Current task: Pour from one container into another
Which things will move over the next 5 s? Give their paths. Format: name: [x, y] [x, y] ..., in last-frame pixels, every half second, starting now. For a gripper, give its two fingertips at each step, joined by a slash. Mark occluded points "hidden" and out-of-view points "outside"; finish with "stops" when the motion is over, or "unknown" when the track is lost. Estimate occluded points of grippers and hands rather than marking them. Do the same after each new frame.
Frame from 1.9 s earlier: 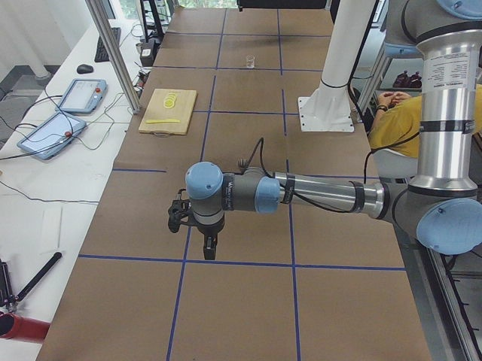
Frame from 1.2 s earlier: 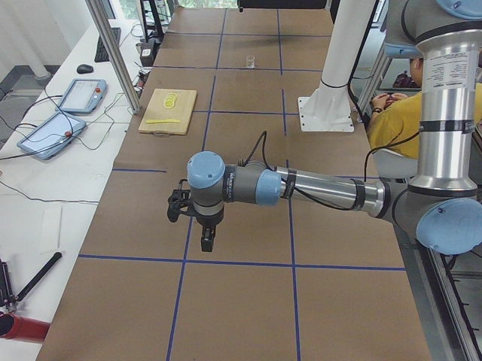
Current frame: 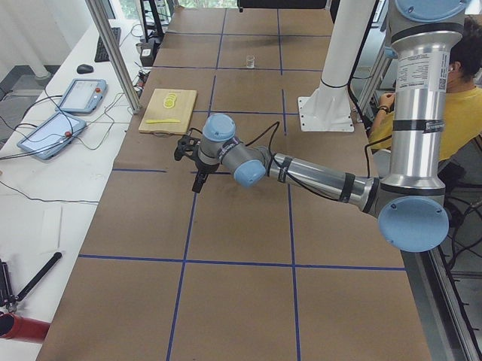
robot's left gripper: [198, 183]/[207, 164] [204, 159]/[212, 140] [211, 159]/[217, 142] [229, 166]/[231, 149] [237, 167]/[240, 150] [240, 174]/[241, 157] [239, 178]/[240, 161] [237, 180]/[238, 164] stops

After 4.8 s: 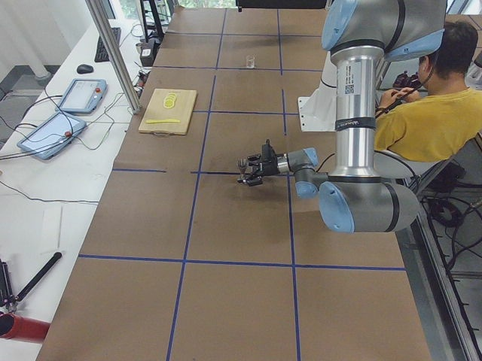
steel jigger: [242, 171] [242, 171] [242, 171] [242, 171] [241, 170] [240, 168] [240, 166] [240, 163] [240, 159] [240, 155] [240, 152]
robot's left gripper: [237, 181]/[238, 167] [240, 181]/[240, 168] [241, 180]/[241, 169] [241, 178]/[241, 171] [239, 175]/[239, 171] [238, 174]/[238, 170] [237, 172]/[238, 169] [238, 165]/[238, 162] [238, 159]/[238, 156] stops
robot's right gripper: [240, 12]/[238, 7] [240, 12]/[237, 7] [240, 12]/[237, 7] [240, 12]/[237, 7] [240, 12]/[237, 7] [240, 12]/[237, 7] [237, 12]/[234, 7] [234, 18]/[231, 14] [239, 40]/[236, 35] [250, 59]/[248, 52] [257, 62]/[256, 55]

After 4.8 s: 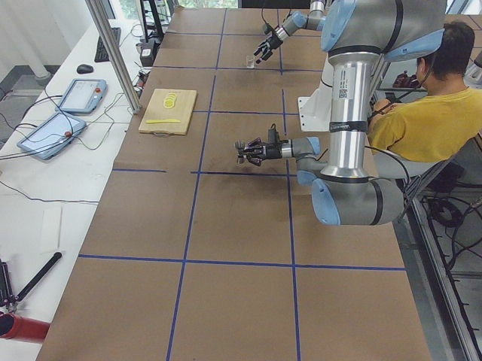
steel jigger: [240, 153] [240, 152] [240, 151] [240, 151] [240, 153] [241, 151] [241, 149] [241, 148] [241, 143] [242, 135] [244, 126]
small clear glass cup: [250, 62] [250, 62] [250, 62] [250, 62] [250, 62] [250, 62] [249, 60] [247, 58] [245, 61] [243, 68] [243, 73]
robot's left gripper: [238, 156]/[238, 152] [238, 155]/[238, 151] [238, 154]/[238, 150] [238, 156]/[239, 152] [239, 156]/[239, 152] [239, 155]/[239, 151] [239, 153]/[239, 150] [239, 152]/[239, 148] [239, 149]/[239, 145] [239, 141]/[240, 138] [242, 130]/[243, 127]
robot's right gripper: [257, 62]/[256, 55] [255, 63]/[256, 56] [254, 64]/[255, 57] [254, 65]/[255, 58] [251, 66]/[252, 58] [248, 68]/[249, 60] [247, 66]/[248, 61] [244, 63]/[244, 58] [240, 63]/[239, 58] [238, 71]/[237, 65] [239, 78]/[237, 71]

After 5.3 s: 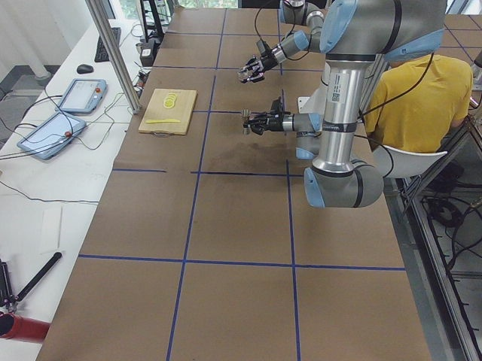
steel jigger: [246, 122] [241, 114] [237, 107] [235, 102] [235, 100] [235, 98] [235, 97] stops
small clear glass cup: [243, 75] [239, 73] [235, 72] [233, 71] stops
robot's left gripper: [243, 124]/[244, 122] [238, 117]/[240, 115] [234, 111]/[236, 109] [234, 104]/[235, 101] [233, 104]/[235, 102] [233, 103]/[235, 100] [234, 102]/[235, 100] stops
robot's right gripper: [241, 81]/[238, 73] [236, 78]/[233, 71] [231, 76]/[228, 68] [230, 76]/[227, 69] [230, 76]/[226, 68] [229, 75]/[224, 66] [229, 75]/[224, 67] [230, 76]/[225, 67] [230, 75]/[224, 66] stops

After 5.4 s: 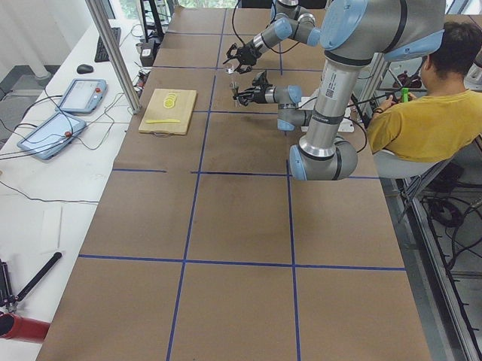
steel jigger: [235, 94] [235, 94] [235, 93] [235, 93] [235, 93] [235, 92] [234, 90] [233, 90] [232, 111] [232, 133] [232, 156]
small clear glass cup: [230, 68] [230, 68] [231, 69] [231, 70] [232, 71] [233, 67] [234, 61] [236, 56] [237, 54] stops
robot's left gripper: [234, 98]/[235, 96] [233, 98]/[235, 95] [234, 97]/[235, 95] [234, 97]/[235, 95] [234, 97]/[235, 94] [234, 96]/[235, 94] [232, 93]/[233, 91] [231, 93]/[233, 91] [232, 107]/[234, 104] [230, 134]/[231, 131] [229, 163]/[230, 159]
robot's right gripper: [228, 71]/[222, 63] [228, 72]/[222, 63] [228, 73]/[222, 65] [228, 73]/[222, 65] [229, 74]/[223, 65] [230, 73]/[225, 64] [232, 65]/[228, 57] [232, 61]/[230, 55] [233, 58]/[232, 52] stops

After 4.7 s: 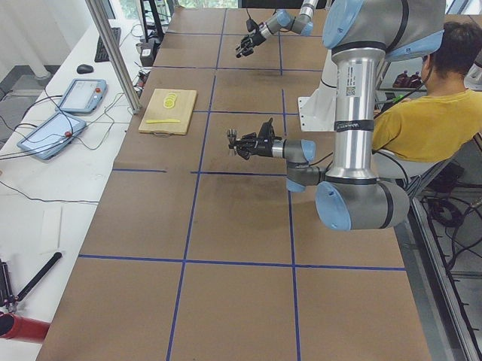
steel jigger: [232, 141] [232, 166] [232, 184] [233, 189] [233, 191] [235, 191] [236, 192] stops
robot's left gripper: [229, 146]/[231, 143] [229, 174]/[231, 170] [230, 188]/[231, 184] [230, 194]/[232, 190] [232, 195]/[233, 191] [233, 195]/[234, 191] [234, 195]/[235, 191] [234, 195]/[236, 191] [234, 198]/[238, 188] [238, 205]/[246, 189] [254, 211]/[265, 195]

